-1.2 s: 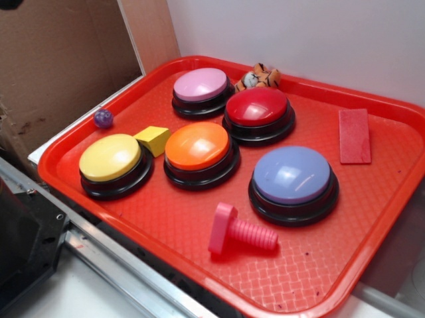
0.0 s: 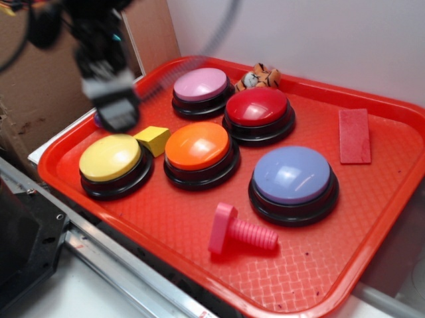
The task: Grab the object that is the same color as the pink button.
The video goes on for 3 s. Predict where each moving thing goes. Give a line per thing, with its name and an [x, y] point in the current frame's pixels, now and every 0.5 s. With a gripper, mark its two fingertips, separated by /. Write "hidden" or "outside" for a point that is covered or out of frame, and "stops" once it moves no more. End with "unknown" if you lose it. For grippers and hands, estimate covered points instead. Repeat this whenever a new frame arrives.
pink plastic toy bolt: [240, 231] [241, 229] [242, 227] [242, 219] [224, 180] [181, 99] [137, 19]
robot's right gripper: [129, 78]/[136, 123] [197, 161]/[225, 212] [224, 206]/[260, 252] [230, 211]/[262, 246] [224, 202]/[255, 232] [197, 137]/[229, 160] [141, 40]/[168, 47]

